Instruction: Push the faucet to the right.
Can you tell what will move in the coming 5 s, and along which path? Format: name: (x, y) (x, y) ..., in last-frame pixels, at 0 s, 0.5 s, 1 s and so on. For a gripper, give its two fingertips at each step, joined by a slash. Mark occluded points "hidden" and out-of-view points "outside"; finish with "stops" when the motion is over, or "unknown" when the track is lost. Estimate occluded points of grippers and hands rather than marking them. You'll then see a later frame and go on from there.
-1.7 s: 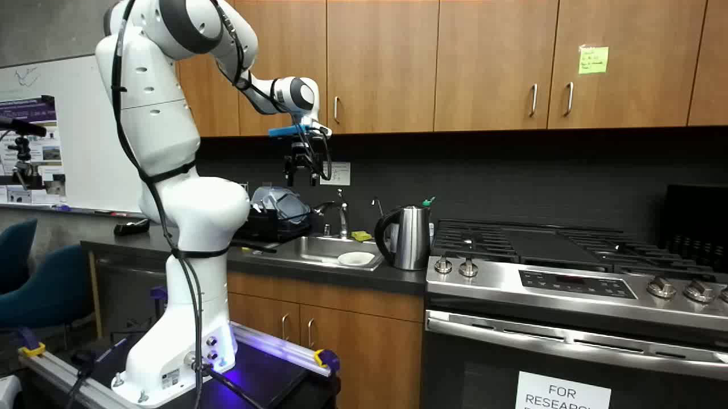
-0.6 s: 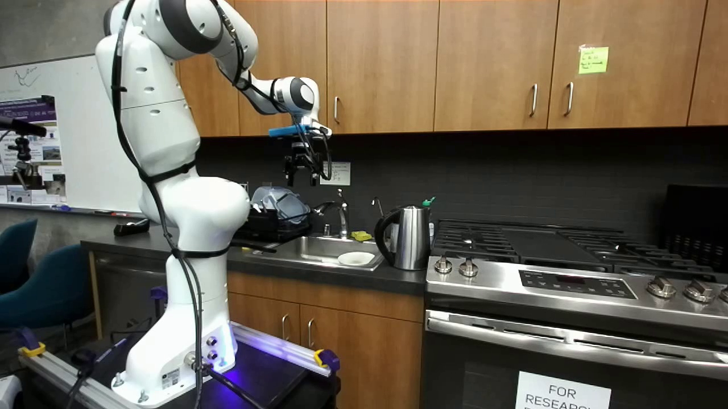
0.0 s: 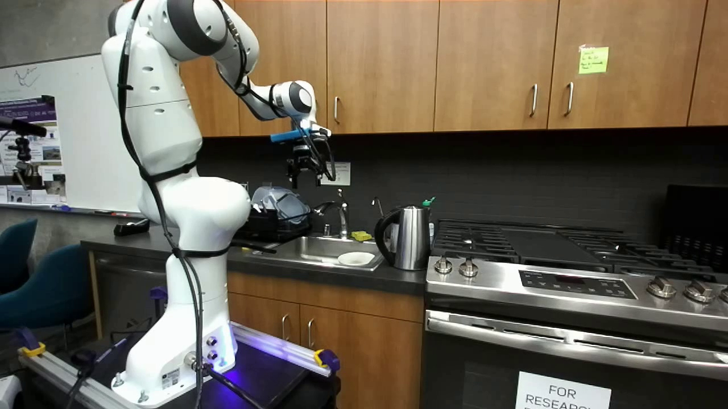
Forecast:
gripper: (318, 187)/(296, 189) (325, 185)/(305, 186) (326, 192)/(306, 188) (317, 203)/(298, 196) (309, 211)/(302, 208) (314, 213)/(313, 213) (320, 219)/(319, 219) (325, 220)/(324, 219) (333, 221)/(323, 217) (343, 219)/(323, 213) (346, 220)/(326, 214)

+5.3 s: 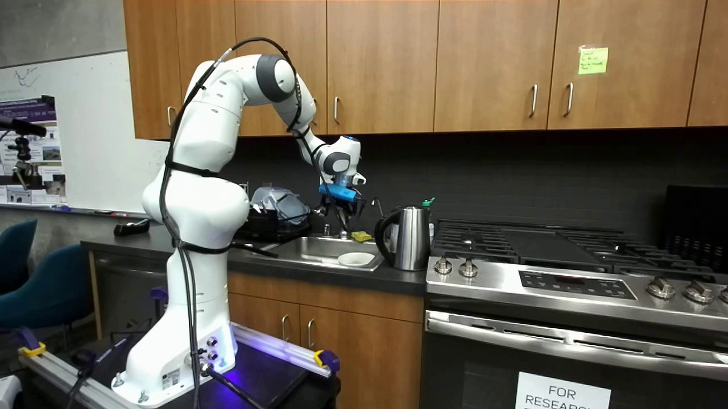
gripper: (346, 221)/(327, 215) (345, 221)/(327, 214) (348, 218)/(329, 213) (342, 208)/(324, 205) (332, 199)/(314, 198) (322, 201)/(303, 200) (320, 205)/(301, 206) (320, 204)/(302, 206) (324, 203)/(308, 206) (332, 206)/(317, 209) (334, 209)/(320, 213)

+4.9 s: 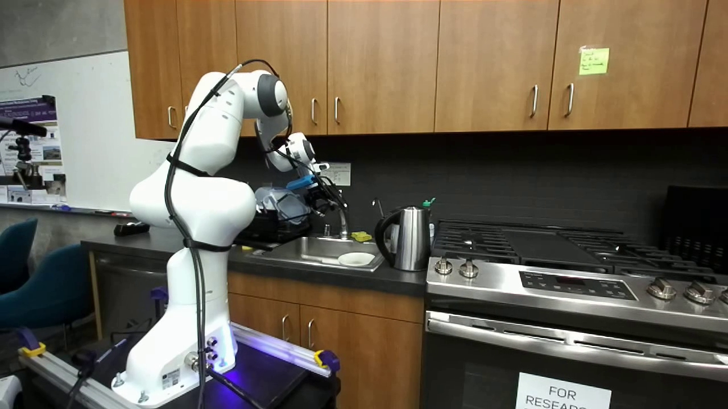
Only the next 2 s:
gripper: (333, 209)/(319, 212) (338, 210)/(324, 214) (346, 211)/(333, 216) (354, 210)/(341, 216) (359, 210)/(346, 216)

